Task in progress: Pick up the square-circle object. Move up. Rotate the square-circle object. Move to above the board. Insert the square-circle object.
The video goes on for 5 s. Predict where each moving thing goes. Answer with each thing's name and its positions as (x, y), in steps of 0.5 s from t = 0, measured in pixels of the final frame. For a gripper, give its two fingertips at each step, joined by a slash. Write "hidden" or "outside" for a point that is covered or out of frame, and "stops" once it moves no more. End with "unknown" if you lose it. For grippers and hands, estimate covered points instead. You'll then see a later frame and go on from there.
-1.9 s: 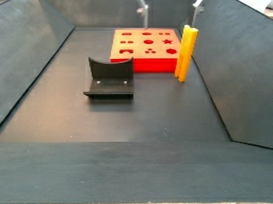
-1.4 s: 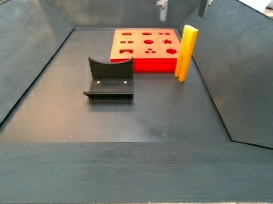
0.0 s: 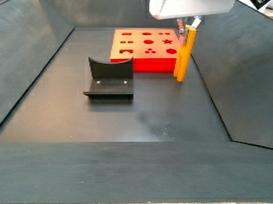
yellow two-pronged peg: (185, 53) (184, 51) (185, 45) (179, 26) (178, 19) (177, 18) (179, 21) (176, 40) (173, 54) (172, 58) (172, 58)
gripper: (180, 44)/(191, 42) (179, 45)/(191, 43) (180, 35)/(192, 33) (174, 10)/(188, 10) outside outside (172, 3)/(189, 3) (168, 29)/(184, 29) (166, 48)/(180, 48) (165, 49)/(180, 49) (156, 49)/(188, 48)

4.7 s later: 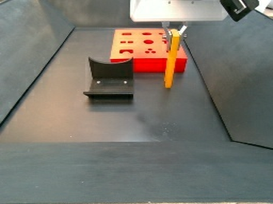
yellow two-pronged peg: (172, 58) (172, 58) (172, 58) (172, 58) (172, 58) (172, 58) (172, 58) (172, 58) (172, 58) (177, 54) (185, 43)
gripper: (165, 49)/(180, 49) (156, 42)/(189, 42) (159, 17)/(196, 19) (160, 17)/(197, 22) (162, 16)/(196, 24) (166, 14)/(192, 26) (172, 14)/(186, 27) (175, 17)/(183, 30) (172, 37)/(178, 52) (175, 44)/(178, 51) (186, 27)/(191, 34)

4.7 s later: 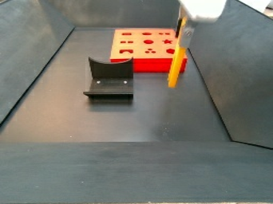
yellow two-pronged peg: (179, 53) (189, 36) (198, 19) (186, 2) (171, 0) hidden hidden hidden hidden (161, 1) (164, 4)
gripper: (179, 39)/(183, 46) (191, 18)/(196, 25) outside outside outside outside outside outside outside outside outside

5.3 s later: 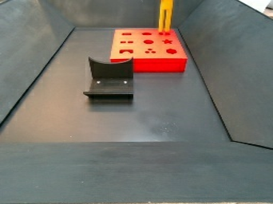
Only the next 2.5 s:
yellow two-pronged peg: (166, 6) (167, 7) (167, 9) (166, 12) (164, 19) (164, 24)
gripper: outside (163, 1)/(173, 1) (162, 1)/(173, 1) (161, 3)/(172, 3) (159, 14)/(169, 14) (159, 17)/(169, 17)

